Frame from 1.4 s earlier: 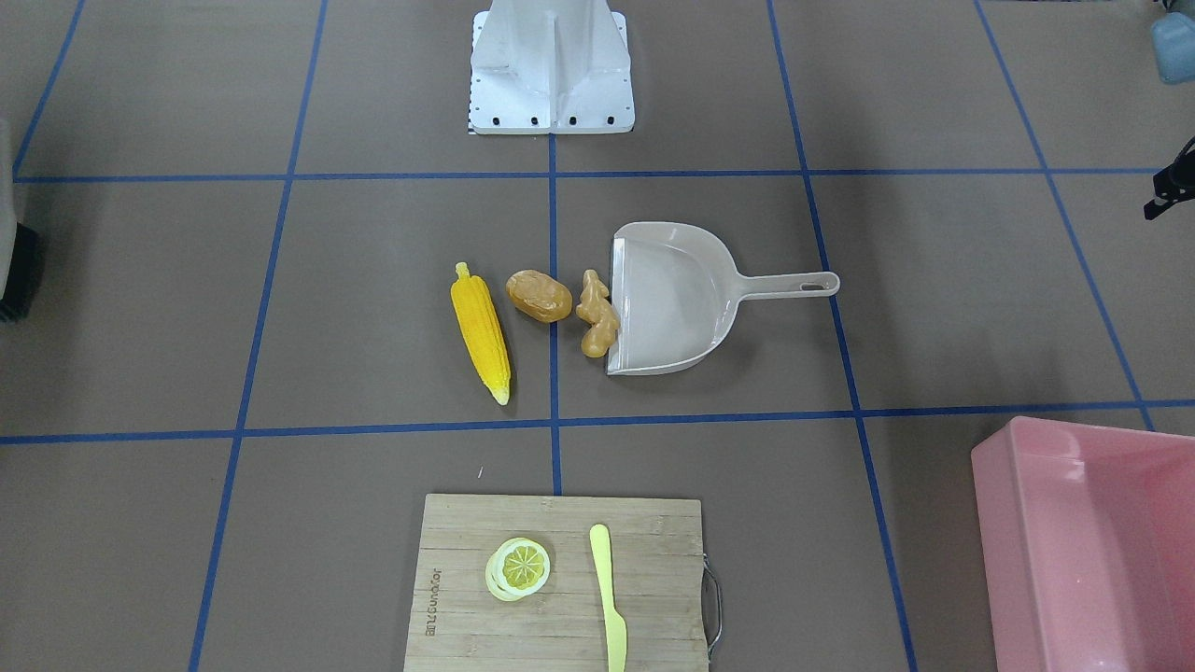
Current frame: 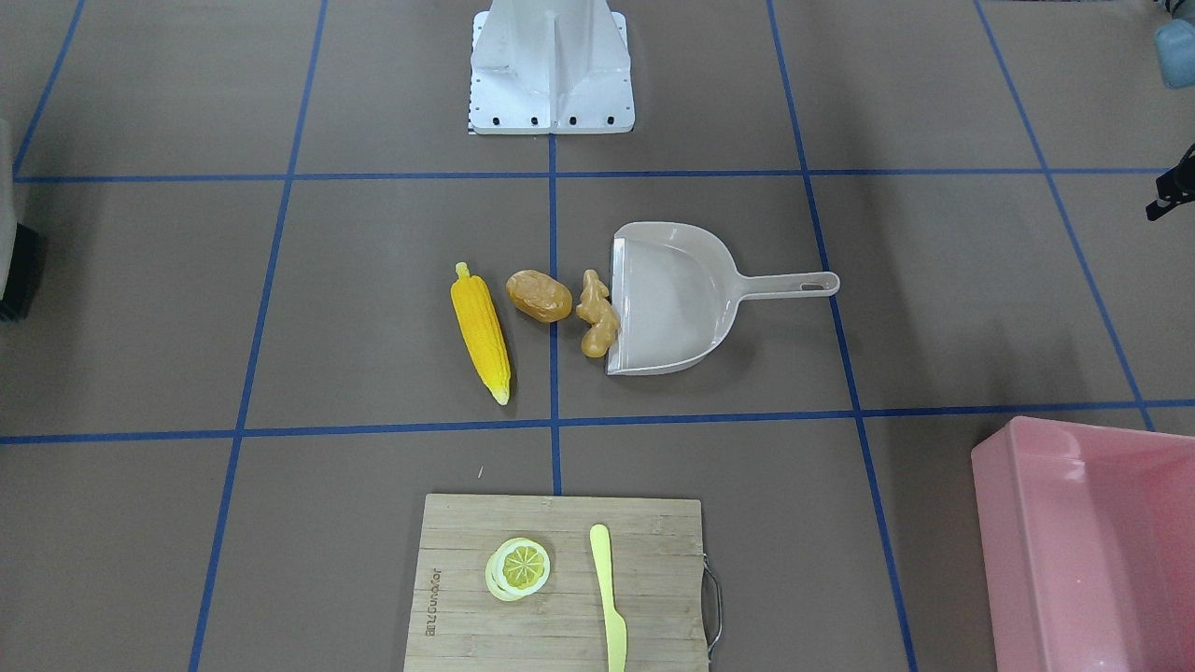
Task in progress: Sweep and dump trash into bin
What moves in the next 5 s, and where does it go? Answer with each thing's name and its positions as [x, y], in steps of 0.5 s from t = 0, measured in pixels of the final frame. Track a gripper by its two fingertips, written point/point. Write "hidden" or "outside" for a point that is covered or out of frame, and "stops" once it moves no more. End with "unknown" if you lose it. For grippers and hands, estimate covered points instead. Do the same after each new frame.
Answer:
robot's left gripper: outside/[1150, 216] outside/[1157, 215] outside/[1171, 207] outside/[1184, 219] outside outside/[1149, 305] [1088, 324]/[1015, 286] [897, 329]/[847, 274] [774, 276]/[763, 220] [773, 282]/[775, 230] [780, 292]/[778, 236]
robot's right gripper: outside outside outside outside outside outside outside outside [5, 164]/outside [21, 166]/outside [41, 162]/outside

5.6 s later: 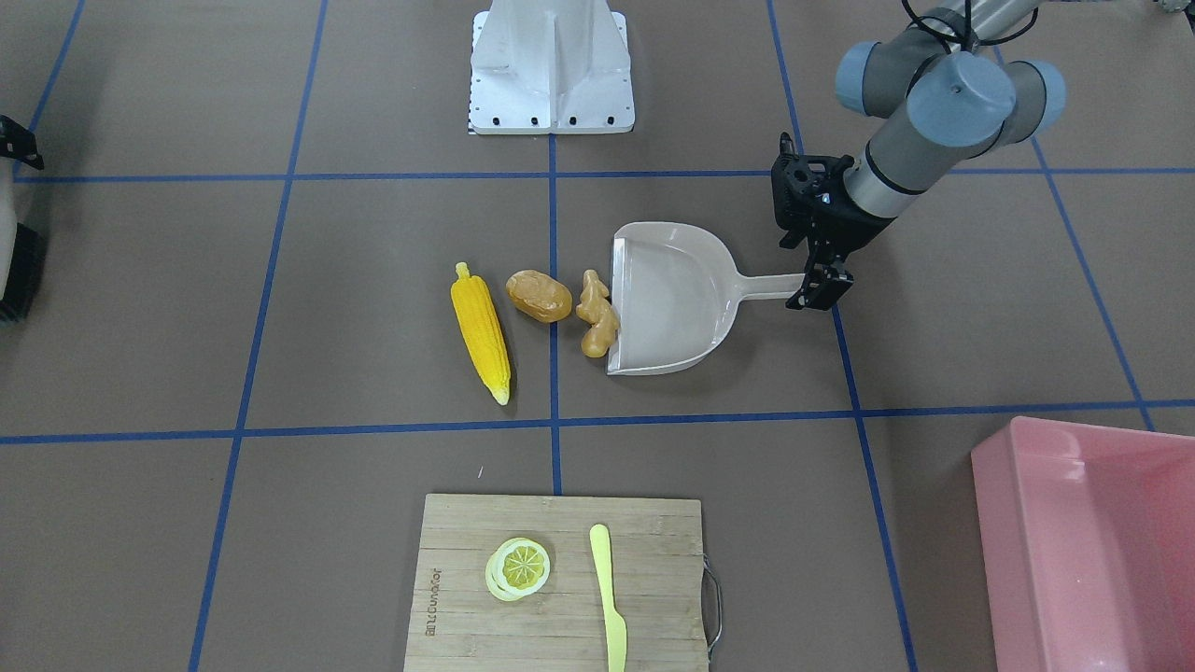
yellow corn cob: [482, 334] [482, 334] [482, 334] [482, 334] [482, 334] [482, 334] [482, 334] [482, 334] [486, 334] [496, 333] [515, 330]
white brush with black bristles: [8, 235] [15, 248] [22, 261] [29, 273] [128, 327] [254, 348] [335, 304] [380, 284] [408, 285] [447, 293] [482, 295]
robot's left gripper: [789, 309]/[782, 252] [781, 320]/[775, 264] [774, 329]/[768, 275] stops
robot's right gripper: [47, 162]/outside [33, 169]/[15, 173] [42, 172]/[23, 176] [64, 201]/[44, 206] [165, 253]/[144, 257] [291, 270]/[270, 273] [372, 225]/[353, 226] [405, 205]/[386, 207] [420, 219]/[402, 220] [457, 227]/[439, 229] [489, 225]/[472, 227]

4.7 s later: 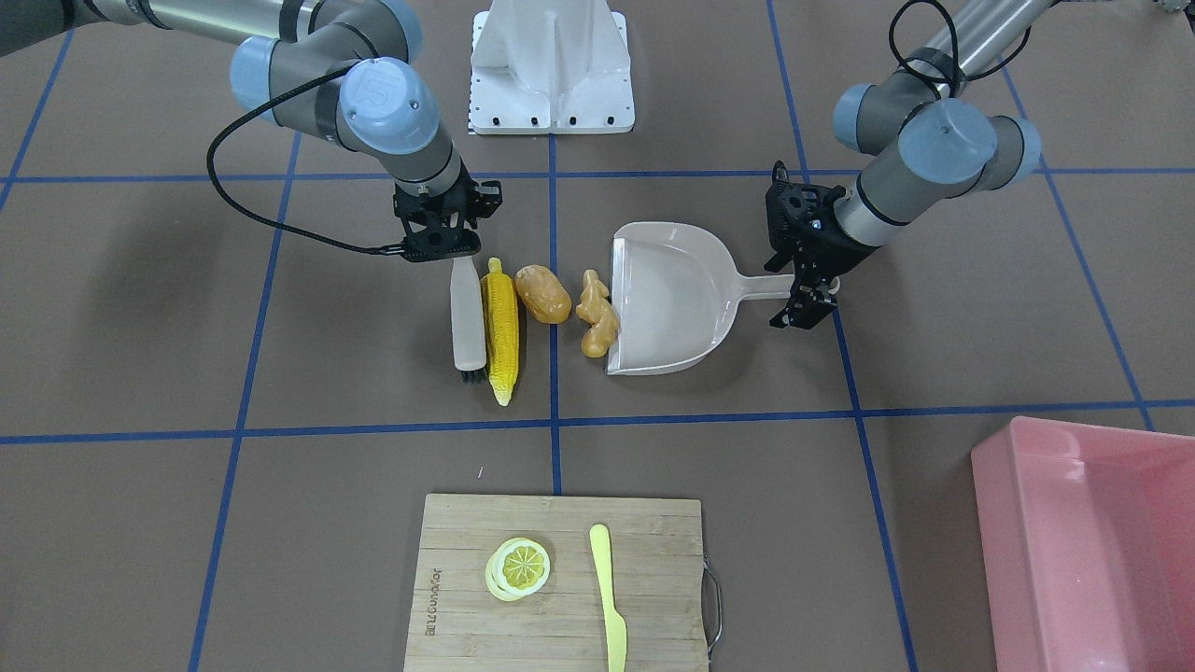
yellow corn cob: [500, 332] [529, 327] [557, 324] [591, 322] [592, 315] [574, 306] [557, 298] [549, 295] [540, 292] stops
brown potato: [543, 293] [563, 291] [591, 287] [627, 282] [649, 280] [661, 279] [672, 278] stops
tan ginger root: [597, 314] [603, 314] [624, 320] [651, 326] [664, 330] [670, 332] stops
white brush with black bristles: [467, 297] [497, 293] [525, 287] [559, 278] [582, 271] [599, 265] [606, 259] [545, 259] [484, 258] [428, 258] [469, 271]
robot's right gripper: [475, 225]/[457, 228] [502, 221]/[485, 224] [535, 218]/[518, 221] [568, 212]/[551, 216] [599, 208]/[583, 211] [629, 198]/[613, 202] [634, 198]/[617, 202] [535, 198]/[517, 201] [438, 180]/[420, 183] [439, 178]/[422, 180] [479, 201]/[462, 203]

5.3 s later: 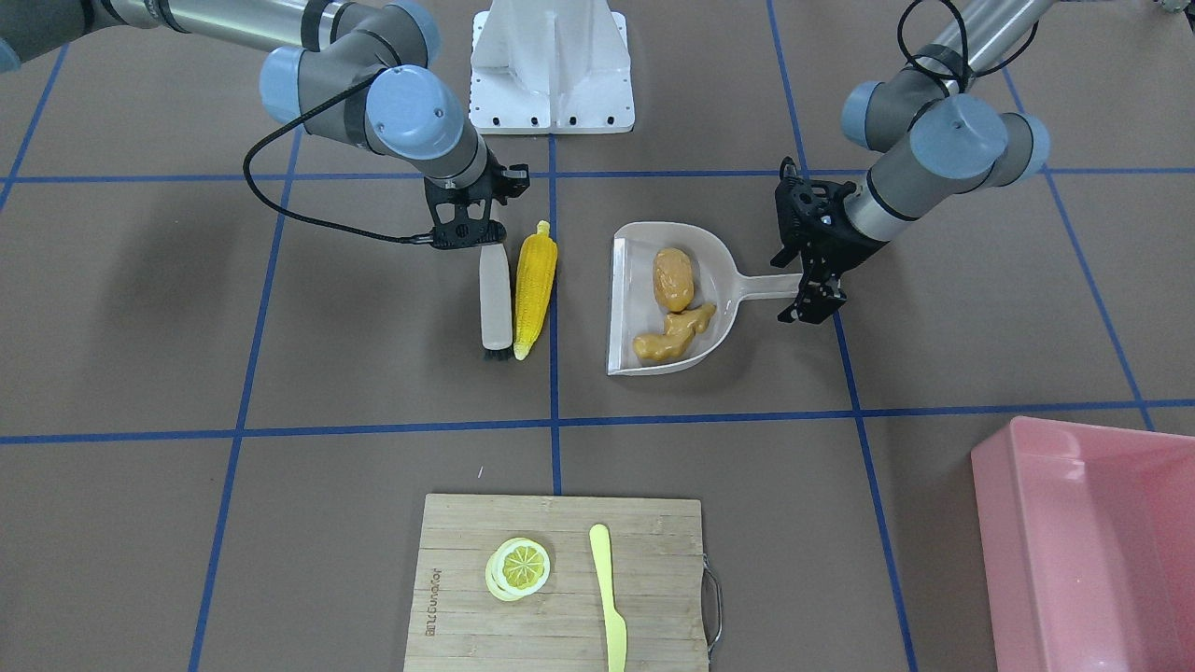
yellow corn cob: [534, 289] [559, 288] [587, 287] [603, 288] [616, 289] [631, 289] [647, 289] [658, 290] stops
brown potato: [672, 278] [672, 278] [672, 278] [672, 278] [673, 278] [681, 277] [689, 277] [699, 276] stops
tan ginger root: [674, 334] [674, 334] [674, 334] [674, 334] [675, 334] [681, 334] [687, 334] [693, 335] stops
white brush with black bristles: [495, 278] [523, 275] [543, 268] [562, 261] [582, 254] [598, 252] [613, 251] [627, 249] [626, 250] [609, 253] [588, 256]
robot's right gripper: [507, 202]/[490, 204] [538, 204]/[522, 206] [559, 201]/[543, 203] [581, 196]/[565, 198] [607, 191]/[591, 194] [623, 190]/[608, 193] [640, 188]/[625, 192] [656, 188]/[641, 192] [662, 188]/[647, 191] [638, 198]/[623, 201] [618, 201]/[603, 204]

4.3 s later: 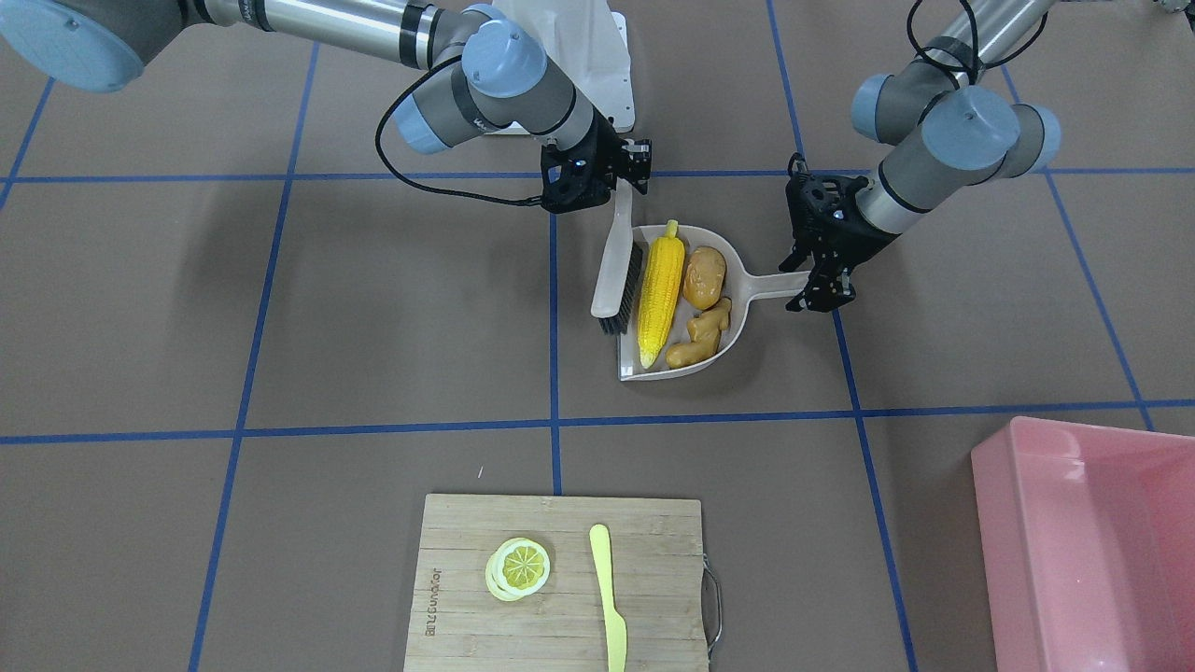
yellow corn cob: [659, 293] [657, 293] [655, 293] [654, 293] [654, 293] [650, 292] [643, 290] [637, 287] [625, 271] [734, 288] [918, 325]
brown potato: [704, 276] [703, 276] [703, 275] [702, 274] [702, 274] [700, 272] [698, 268] [694, 263] [684, 247] [773, 254] [923, 276]
tan ginger root: [700, 336] [701, 335] [702, 335] [702, 334] [702, 334] [701, 332] [700, 327] [698, 323] [689, 312] [796, 320] [975, 340]
white dustpan: [700, 299] [701, 299] [702, 299] [702, 299] [702, 299] [700, 297] [696, 293] [693, 289] [681, 272] [778, 284] [942, 314]
white brush with black bristles: [616, 252] [595, 255] [575, 257] [551, 259] [518, 258] [479, 252] [442, 244] [404, 237] [312, 241] [235, 248] [167, 256]
robot's left gripper: [788, 311]/[781, 274] [787, 309]/[781, 276] [786, 306]/[781, 281] [785, 304]/[781, 284] [784, 303]/[780, 283] [782, 298]/[778, 279] [779, 292]/[774, 272] [778, 285]/[772, 264] [767, 272]/[760, 252] [819, 275]/[807, 254] [991, 277]/[968, 258]
robot's right gripper: [647, 193]/[632, 197] [625, 202]/[610, 205] [606, 199]/[591, 201] [587, 195]/[571, 197] [552, 195]/[535, 196] [507, 190]/[490, 190] [457, 178]/[440, 178] [421, 168]/[403, 168] [344, 162]/[325, 161] [233, 176]/[211, 176] [166, 191]/[147, 192]

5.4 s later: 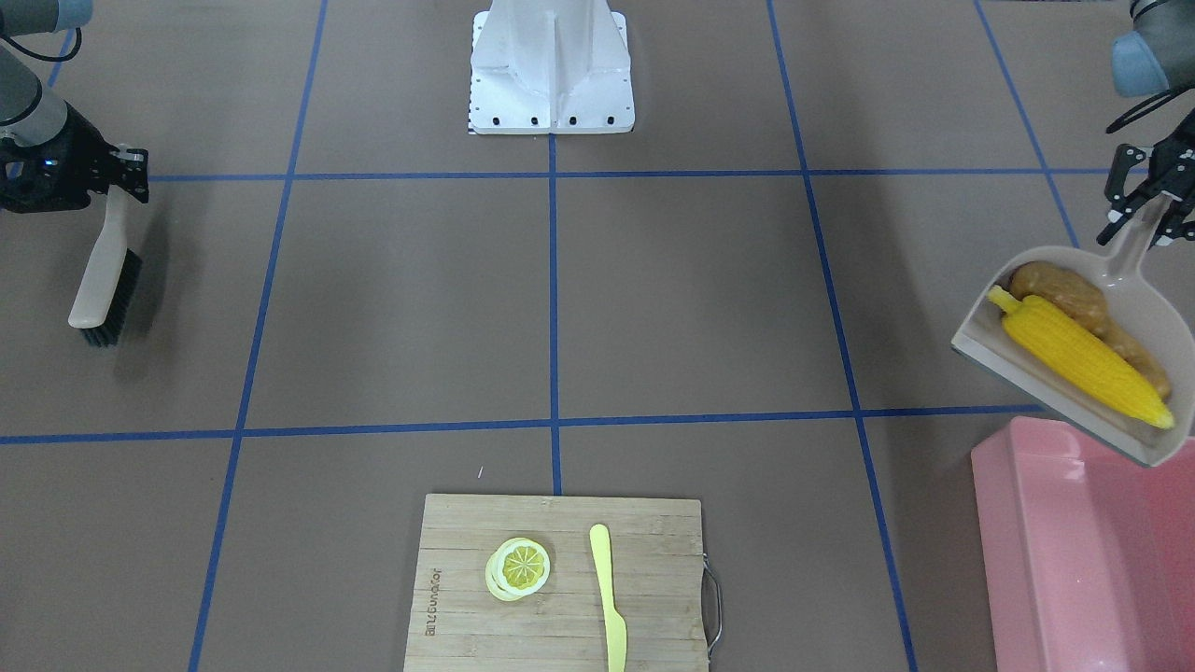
yellow corn cob: [1083, 358] [1150, 386] [1172, 440] [1166, 510] [1061, 564] stops
brown potato: [1059, 295] [1131, 328] [1163, 368] [1168, 413] [1154, 472] [1088, 531] [1049, 566] stops
tan ginger root: [1135, 358] hidden hidden hidden [1171, 568] [1159, 610] [1152, 635] stops
white dustpan: [1090, 342] [1157, 364] [1186, 388] [1191, 413] [1189, 430] [1189, 433] [1106, 420] [905, 385] [788, 326] [708, 264] [715, 276]
white brush with black bristles: [106, 263] [97, 248] [95, 241] stops
robot's left gripper: [1127, 262]/[1100, 247] outside/[1186, 260] outside outside outside outside outside [1051, 365]/[1030, 341] [803, 300]/[800, 279] [796, 277]/[794, 257] [800, 283]/[797, 263]
robot's right gripper: [149, 198]/[131, 199] [140, 179]/[122, 180] [132, 176]/[115, 177] [133, 176]/[113, 178] [151, 171]/[89, 175] [145, 172]/[83, 177] [97, 186]/[32, 189] outside outside outside outside

